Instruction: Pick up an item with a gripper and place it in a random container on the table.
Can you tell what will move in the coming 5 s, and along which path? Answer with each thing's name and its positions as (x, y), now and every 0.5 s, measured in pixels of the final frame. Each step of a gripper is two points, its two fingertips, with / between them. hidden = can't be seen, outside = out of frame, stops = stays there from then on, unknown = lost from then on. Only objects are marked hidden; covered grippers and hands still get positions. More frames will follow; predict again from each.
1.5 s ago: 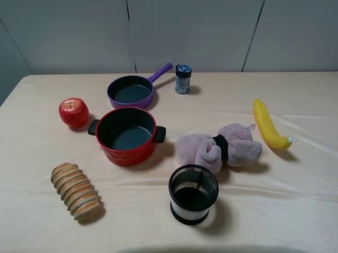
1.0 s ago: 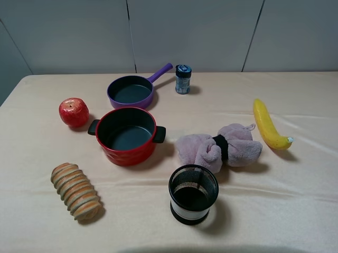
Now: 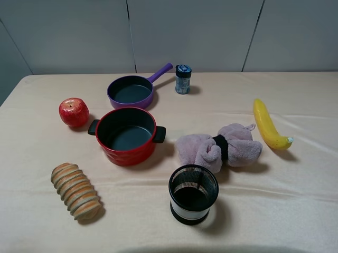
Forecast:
black robot gripper: outside outside outside (0, 85)/(14, 86) (3, 81)/(45, 82) (21, 76)/(63, 77) (31, 81)/(70, 83) (40, 95)/(78, 97) (49, 109)/(85, 111) (55, 116)/(89, 118) (59, 121)/(90, 124)

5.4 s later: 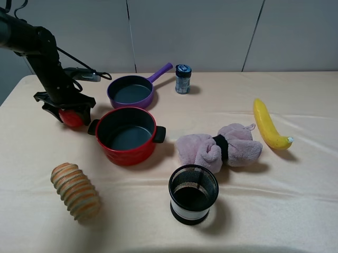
red apple: (72, 113) (73, 110) (70, 106) (64, 92) (57, 82) (64, 75) (86, 74) (103, 78) (116, 82) (124, 103) (124, 116)
black robot gripper: (62, 122)/(87, 125) (63, 119)/(88, 122) (60, 115)/(86, 118) (54, 102)/(81, 105) (48, 92)/(76, 95) (53, 86)/(82, 90) (75, 83)/(104, 90) (92, 84)/(121, 95) (105, 86)/(133, 99) (113, 107)/(138, 120) (112, 118)/(136, 132)

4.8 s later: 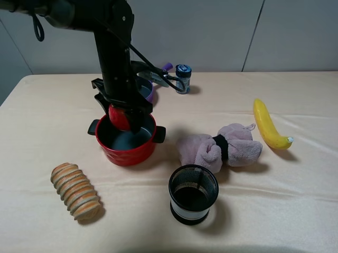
red apple: (124, 115) (125, 116) (128, 125) (130, 138) stops
black robot gripper: (112, 118)/(136, 132) (113, 118)/(137, 133) (112, 118)/(139, 133) (110, 114)/(141, 132) (108, 95)/(140, 113) (101, 74)/(136, 93) (82, 64)/(119, 87) (72, 59)/(109, 83) outside outside outside

